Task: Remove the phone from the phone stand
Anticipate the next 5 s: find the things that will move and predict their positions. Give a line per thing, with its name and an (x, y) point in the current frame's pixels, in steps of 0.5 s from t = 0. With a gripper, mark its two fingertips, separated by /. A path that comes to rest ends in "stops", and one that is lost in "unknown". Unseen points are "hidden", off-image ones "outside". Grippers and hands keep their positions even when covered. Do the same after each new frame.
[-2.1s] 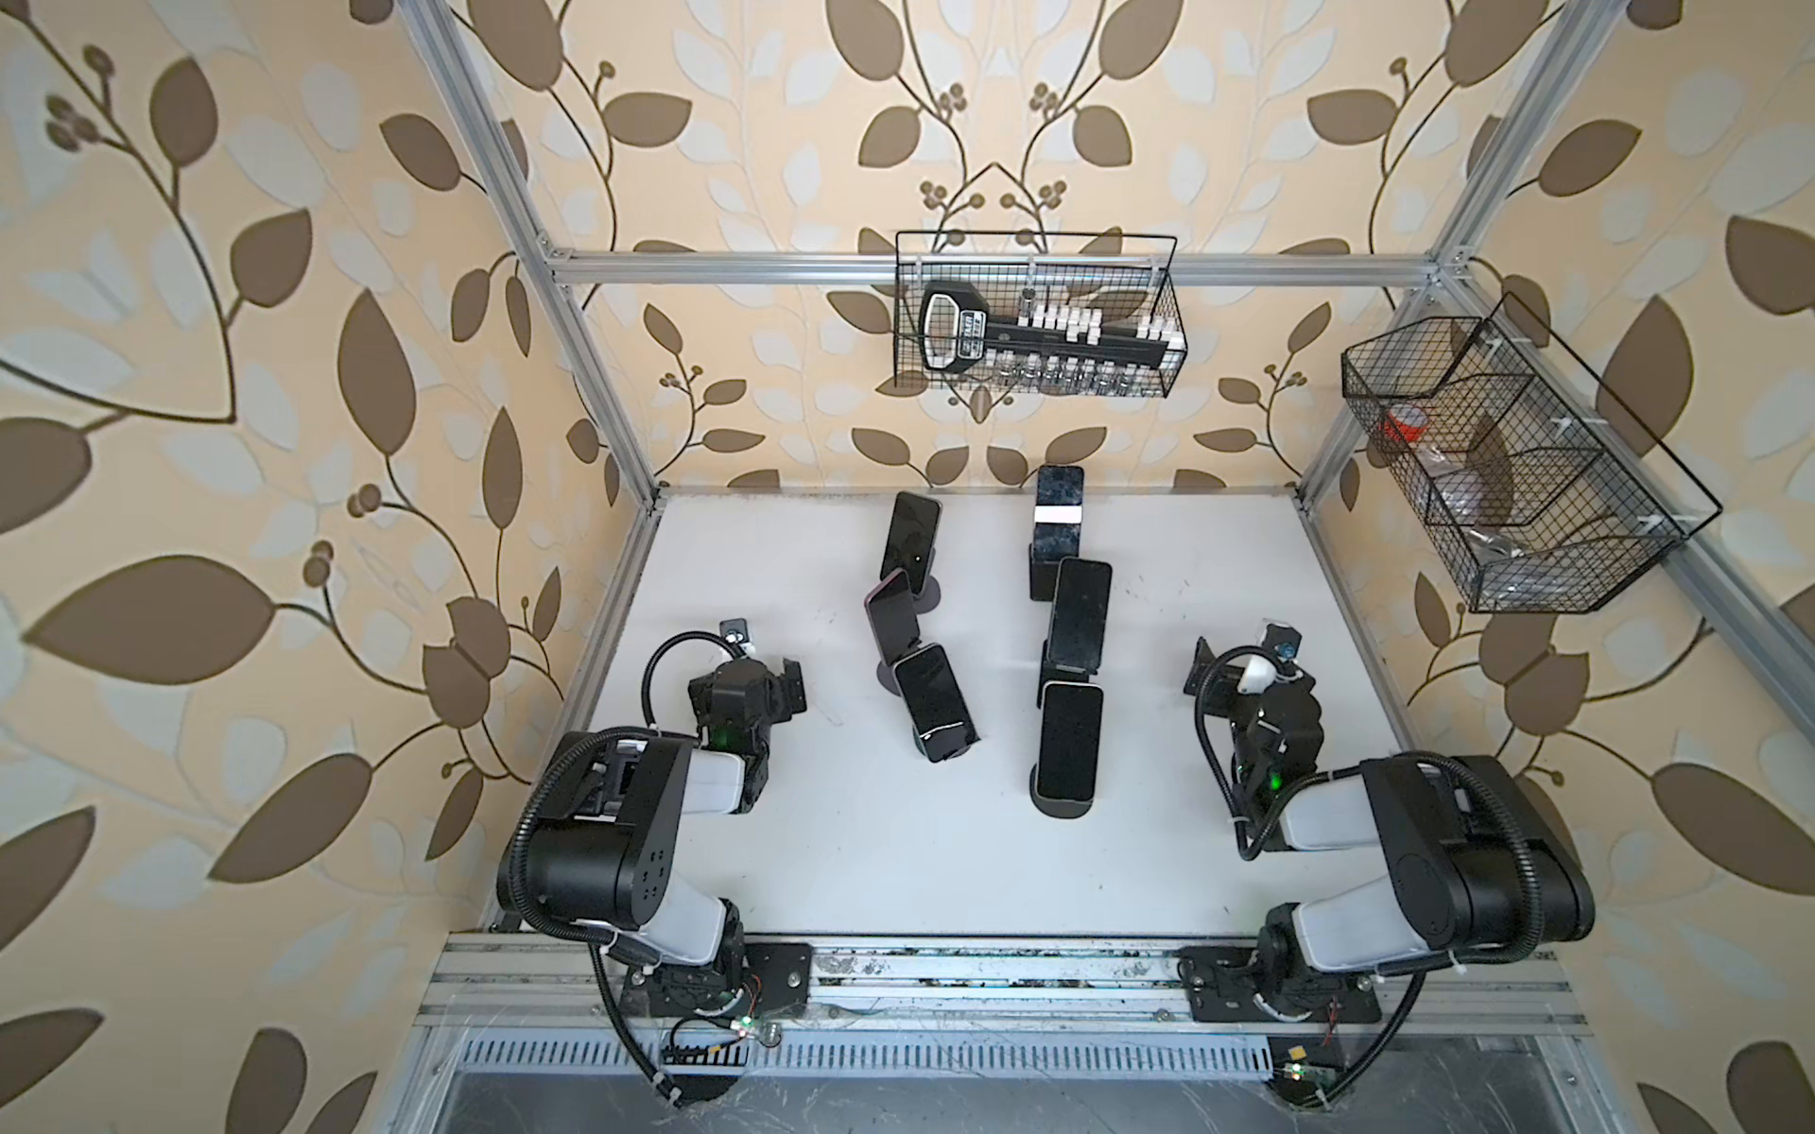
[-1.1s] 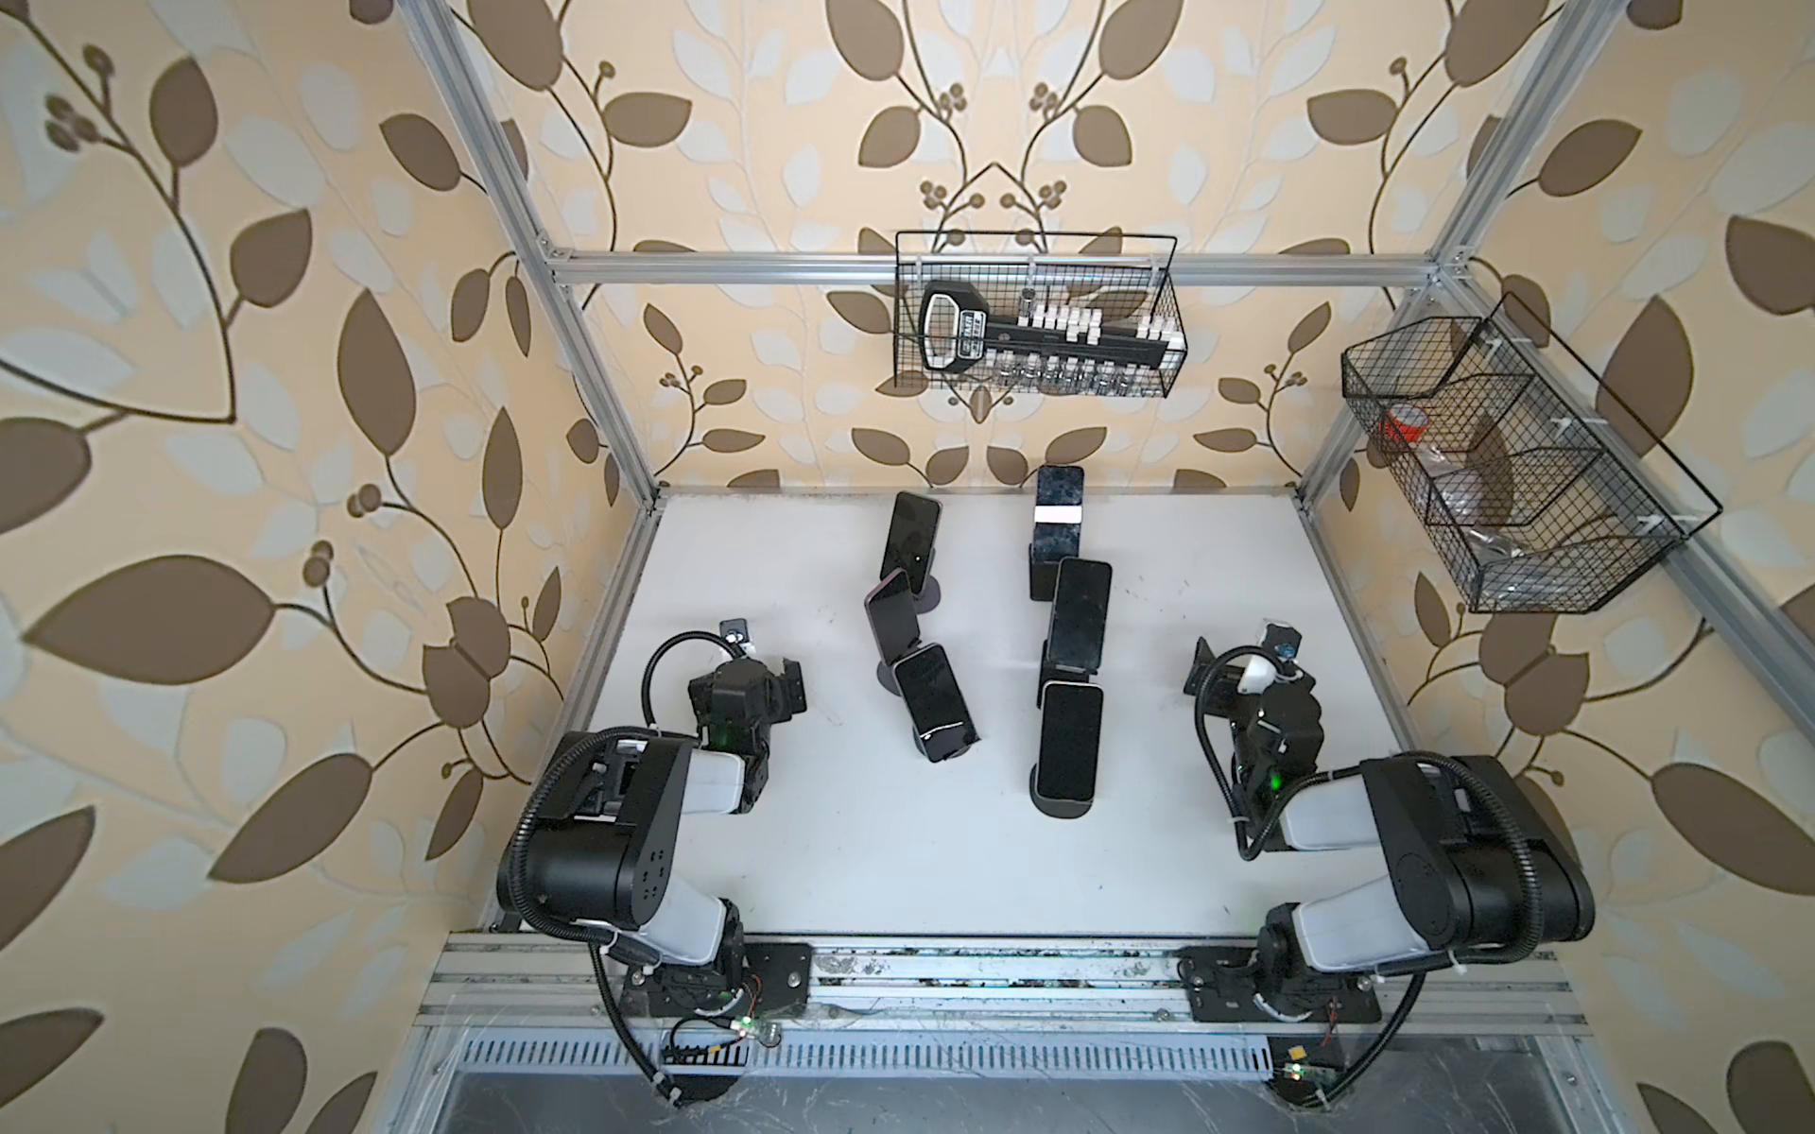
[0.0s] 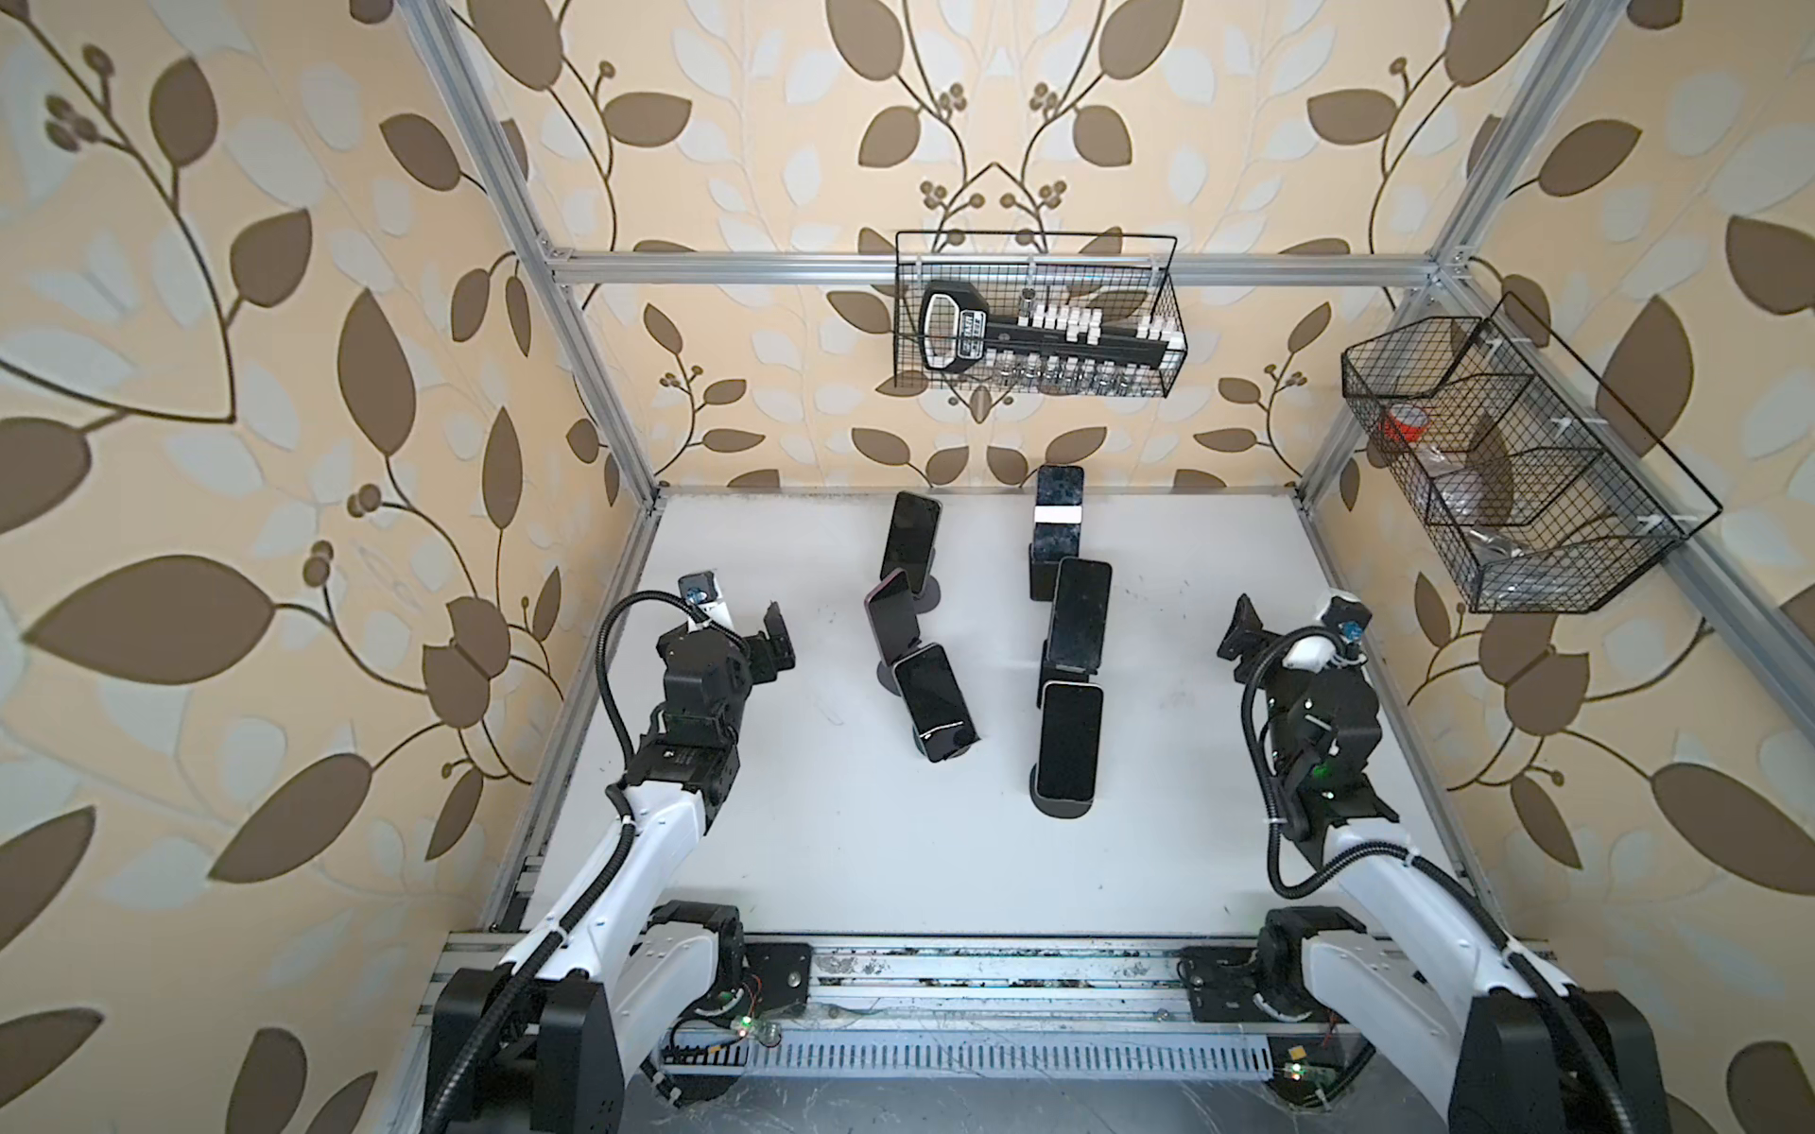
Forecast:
robot's left gripper: (698, 621)/(773, 608) (717, 592)/(795, 591) (777, 615)/(847, 637) (775, 620)/(845, 648) (830, 634)/(882, 682) (895, 702)/(917, 774) (904, 725)/(923, 796) stops
robot's right gripper: (1242, 600)/(1317, 621) (1229, 608)/(1291, 636) (1163, 619)/(1232, 637) (1133, 657)/(1207, 664) (1096, 685)/(1172, 678) (1065, 724)/(1141, 714) (1031, 733)/(1113, 733) (1033, 734)/(1112, 739) (1035, 727)/(1107, 732) stops

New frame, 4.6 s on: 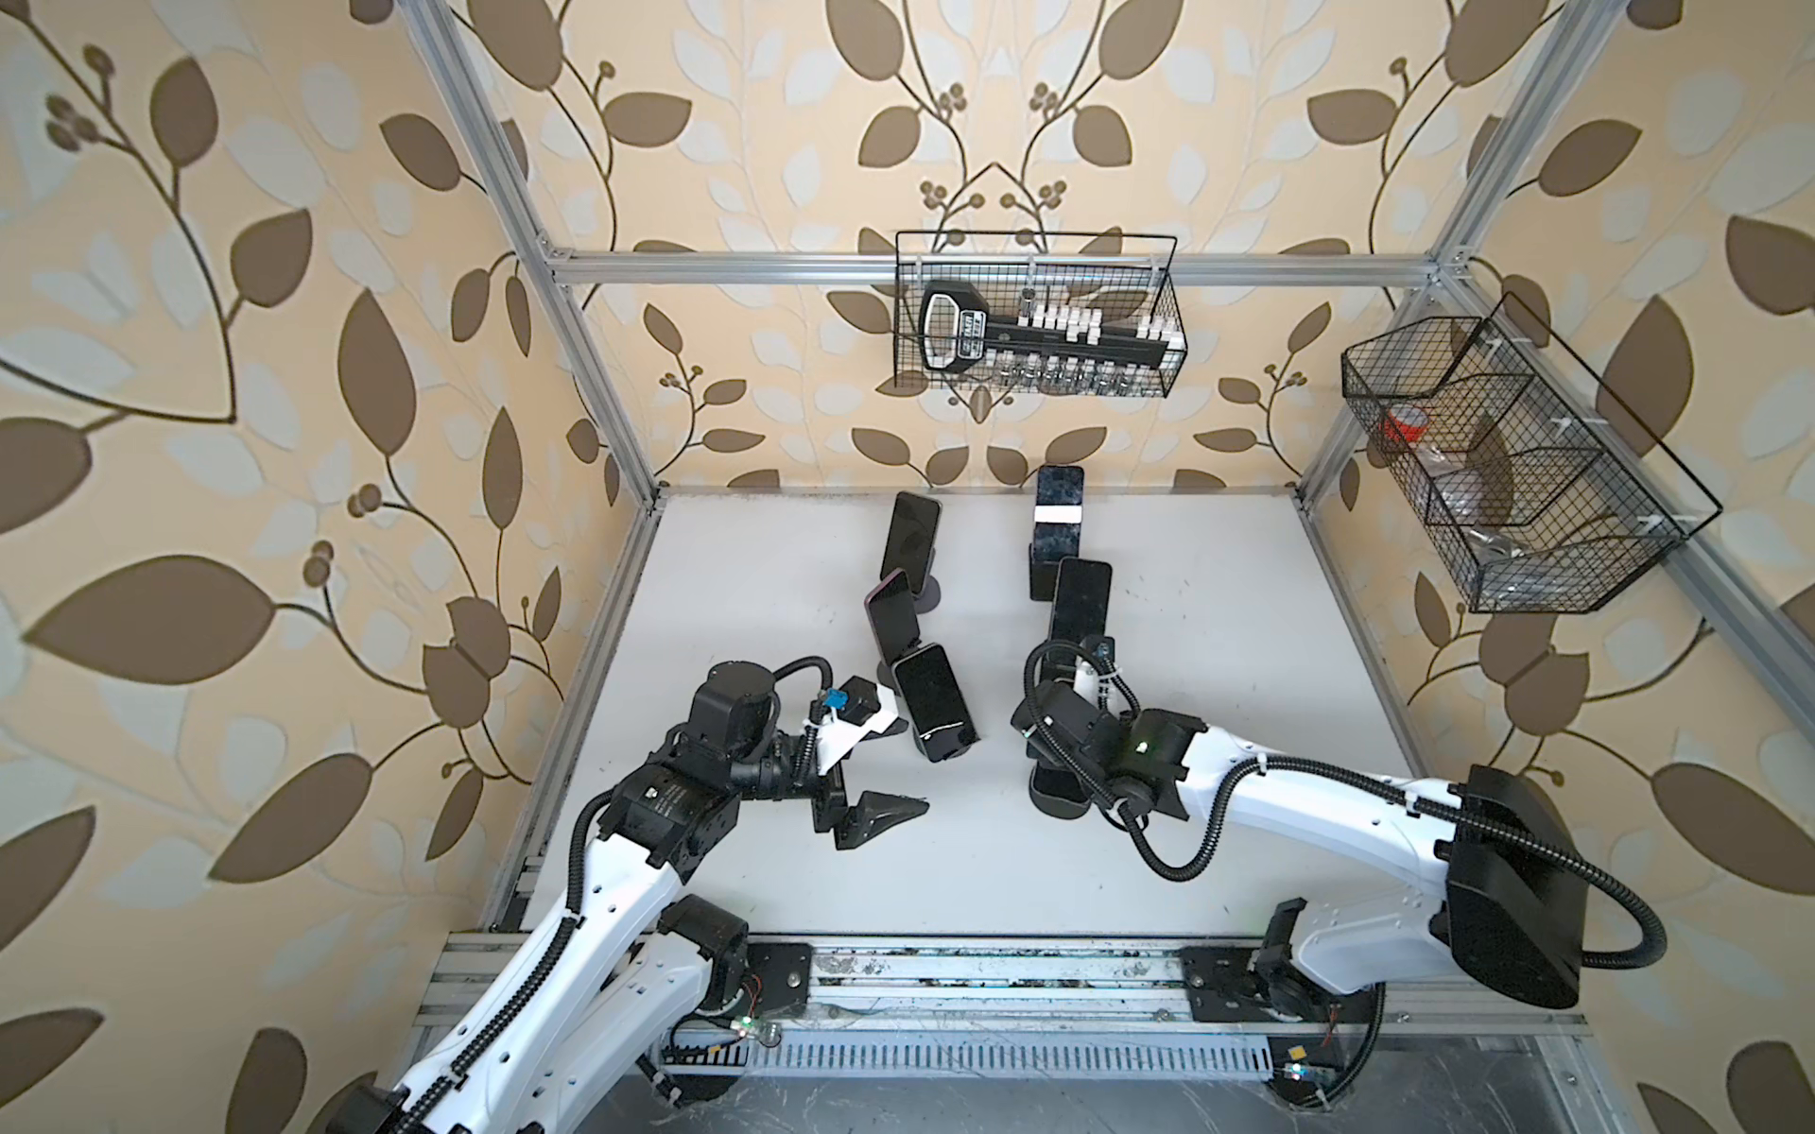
black phone with light rim: (1069, 743) (1069, 743) (1069, 743) (1069, 743) (1068, 740) (1067, 737) (1066, 735) (1068, 729) (1071, 726) (1079, 730) (1094, 712)
robot's left gripper: (907, 730)/(926, 806) (908, 734)/(927, 809) (908, 736)/(926, 812) (908, 740)/(925, 817) (907, 740)/(925, 818) (907, 740)/(924, 818) (908, 741)/(925, 818) (905, 738)/(925, 813) (897, 725)/(922, 800) (898, 707)/(928, 778) (909, 661)/(944, 724)

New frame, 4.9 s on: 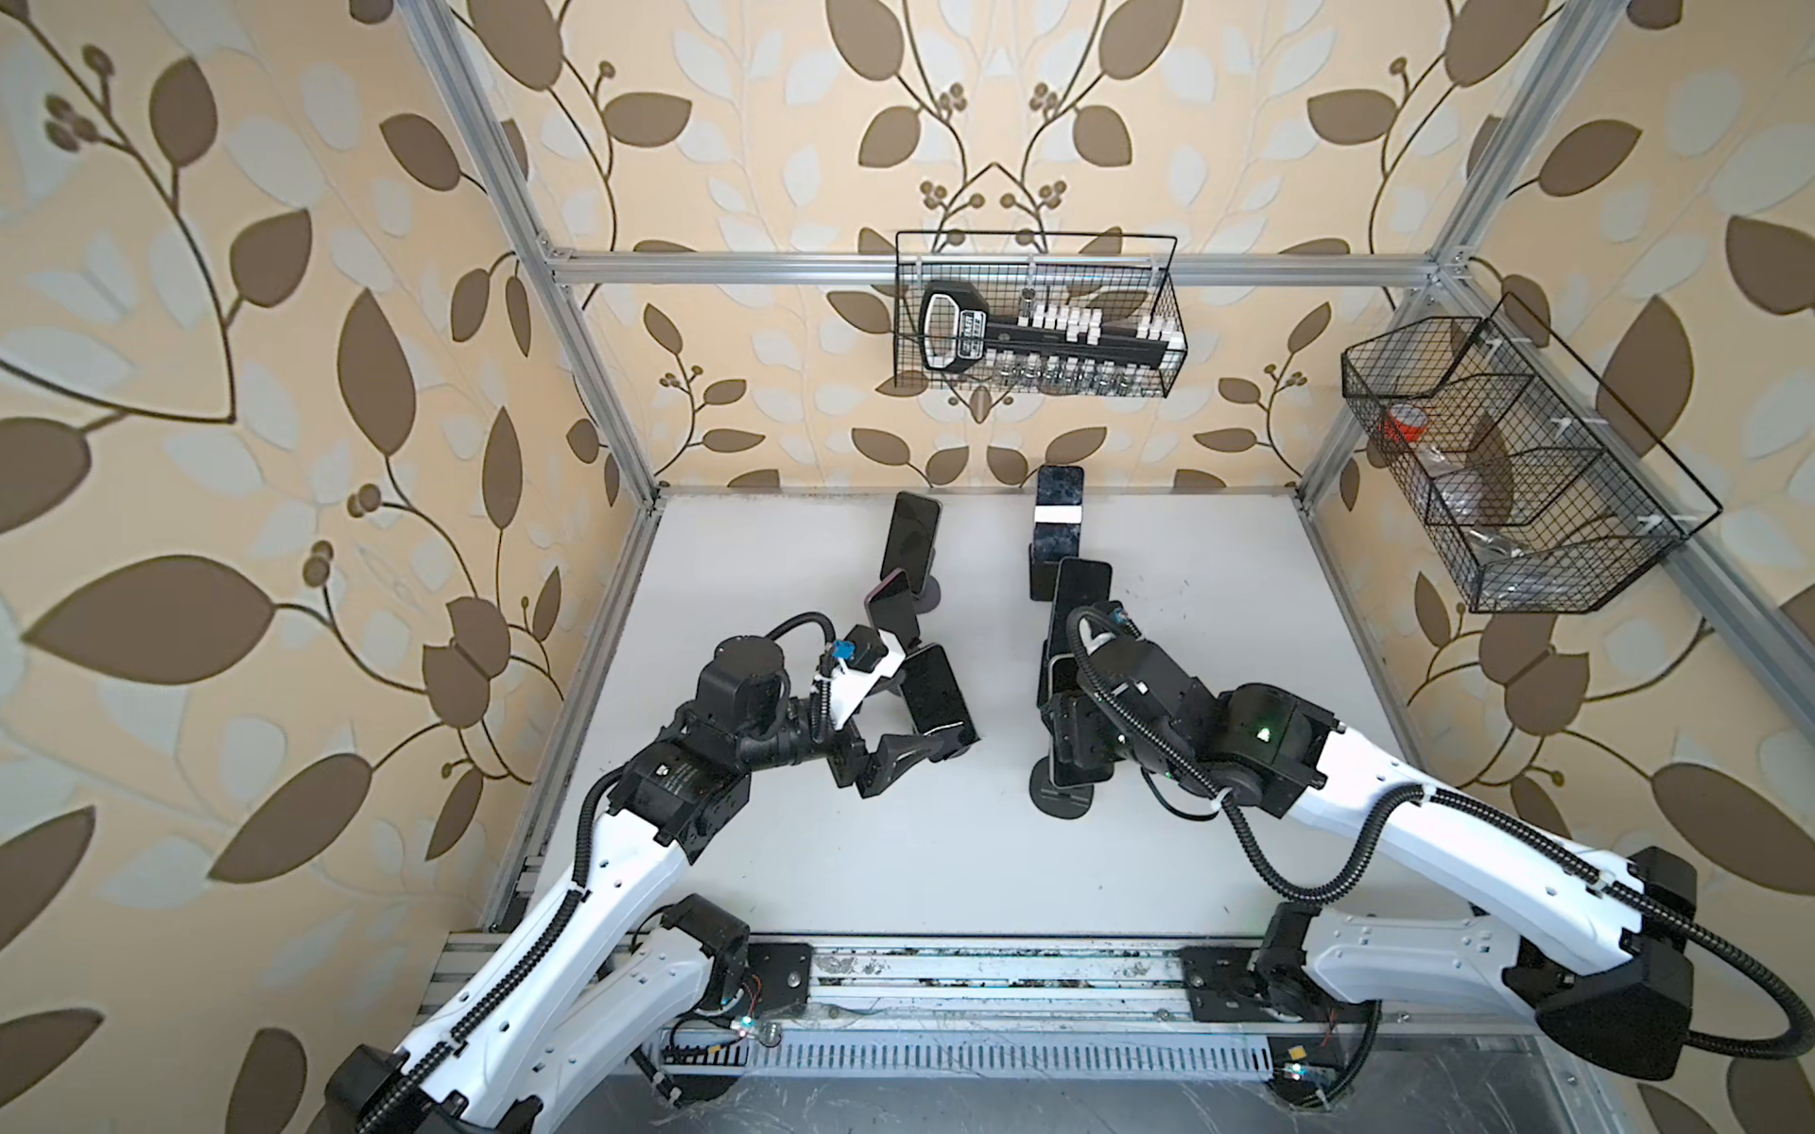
black phone with light rim: (1083, 720) (1123, 689) (1165, 659) (1171, 641) (1177, 624) (1177, 605) (1177, 587) (1166, 579) (1156, 570) stops
robot's left gripper: (905, 679)/(939, 742) (918, 636)/(953, 702) (956, 637)/(987, 706) (1000, 623)/(1031, 689) (1029, 606)/(1064, 665) (1042, 603)/(1080, 656) (1056, 595)/(1094, 647) stops
robot's right gripper: (1047, 715)/(1104, 704) (1088, 681)/(1145, 676) (1143, 656)/(1198, 653) (1140, 647)/(1192, 647) (1151, 615)/(1200, 619) (1142, 599)/(1189, 603) (1153, 578)/(1198, 583) (1141, 571)/(1184, 576) (1132, 559)/(1174, 563) stops

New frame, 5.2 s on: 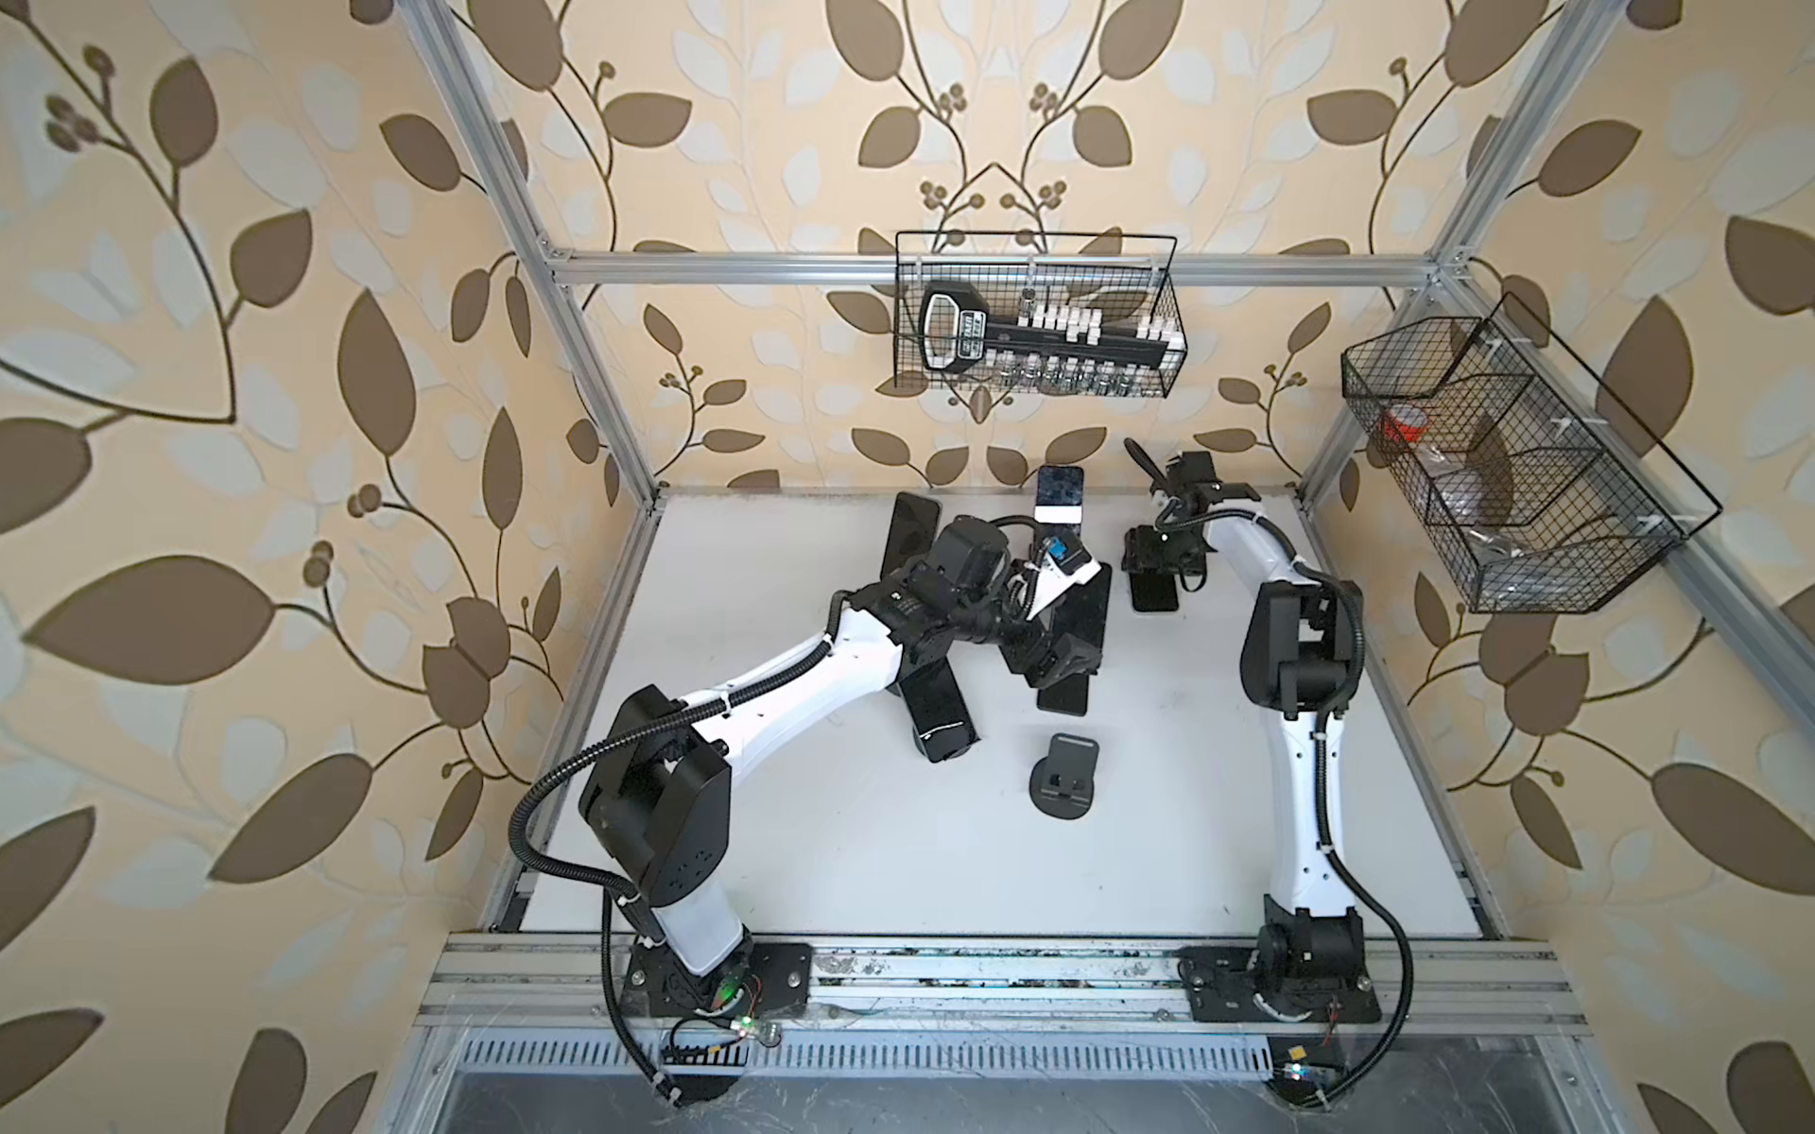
robot's left gripper: (1067, 602)/(1099, 659) (1066, 602)/(1099, 659) (1065, 600)/(1097, 659) (1059, 603)/(1091, 664) (1054, 601)/(1086, 664) (1050, 605)/(1082, 668) (1049, 602)/(1081, 666) (1040, 607)/(1073, 672) (1036, 605)/(1069, 672) stops

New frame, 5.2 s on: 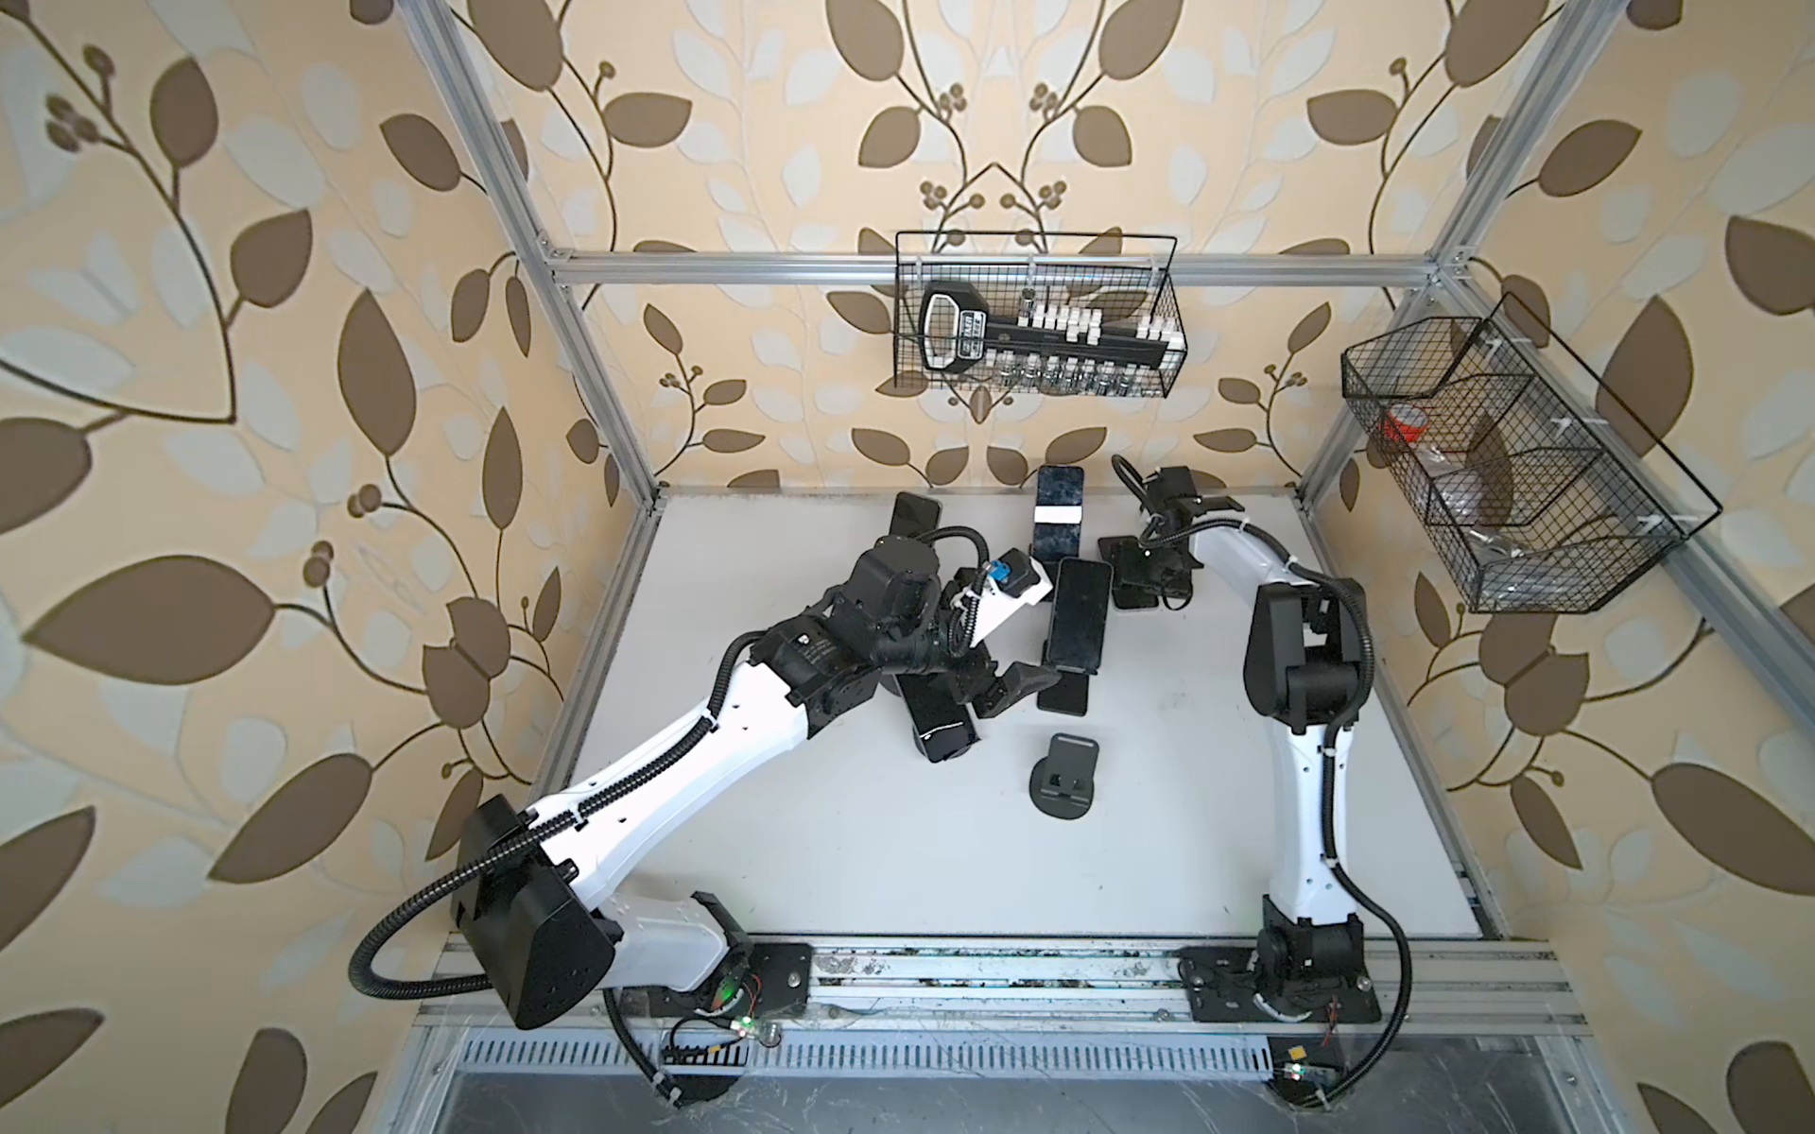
robot's left gripper: (1022, 608)/(1056, 678) (1007, 604)/(1043, 679) (979, 606)/(1022, 677) (925, 624)/(977, 684) (887, 694)/(940, 747) (864, 729)/(915, 791) (848, 730)/(902, 791) stops
robot's right gripper: (1107, 584)/(1156, 592) (1113, 595)/(1163, 606) (1140, 565)/(1195, 578) (1146, 560)/(1207, 571) (1088, 655)/(1156, 653) (1052, 754)/(1122, 748) (1035, 764)/(1107, 762) (1034, 754)/(1109, 756) (1046, 743)/(1115, 748) (1037, 741)/(1100, 747) (1043, 744)/(1099, 748)

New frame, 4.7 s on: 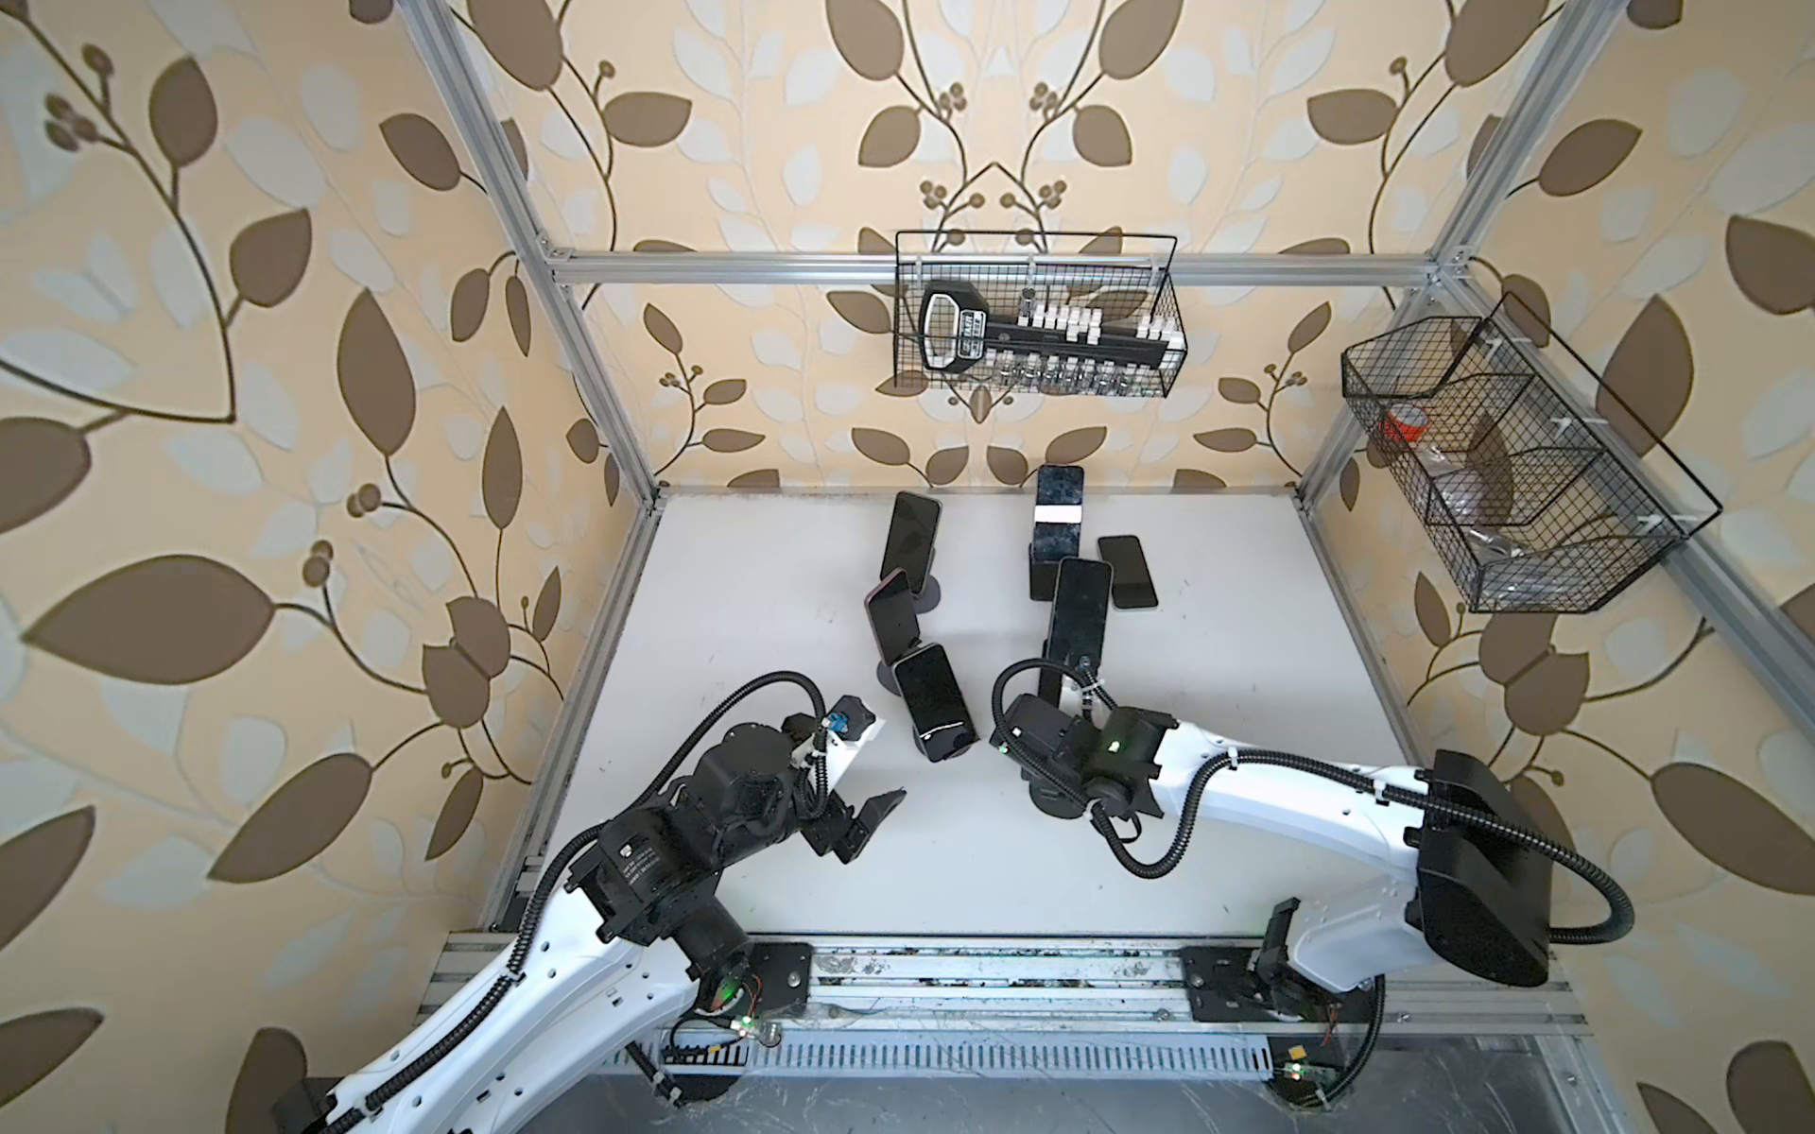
dark grey round-based phone stand: (1063, 777) (1061, 777) (1056, 773) (1041, 753) (1024, 731) (1015, 726) (1015, 726) (1015, 726) (1015, 726) hidden hidden
robot's left gripper: (849, 735)/(901, 796) (849, 735)/(901, 796) (849, 735)/(902, 796) (851, 736)/(903, 797) (852, 737)/(903, 798) (853, 738)/(904, 799) (850, 735)/(902, 796) (822, 721)/(881, 774) (789, 710)/(863, 749) stops
robot's right gripper: (1040, 742)/(1100, 747) (1043, 744)/(1095, 748) (1042, 742)/(1090, 744) (1025, 727)/(1071, 726) (1005, 702)/(1051, 699) (992, 693)/(1043, 688) (988, 666)/(1049, 664) (972, 696)/(1028, 677) (937, 729)/(997, 690) (914, 728)/(975, 690) (900, 712)/(964, 677)

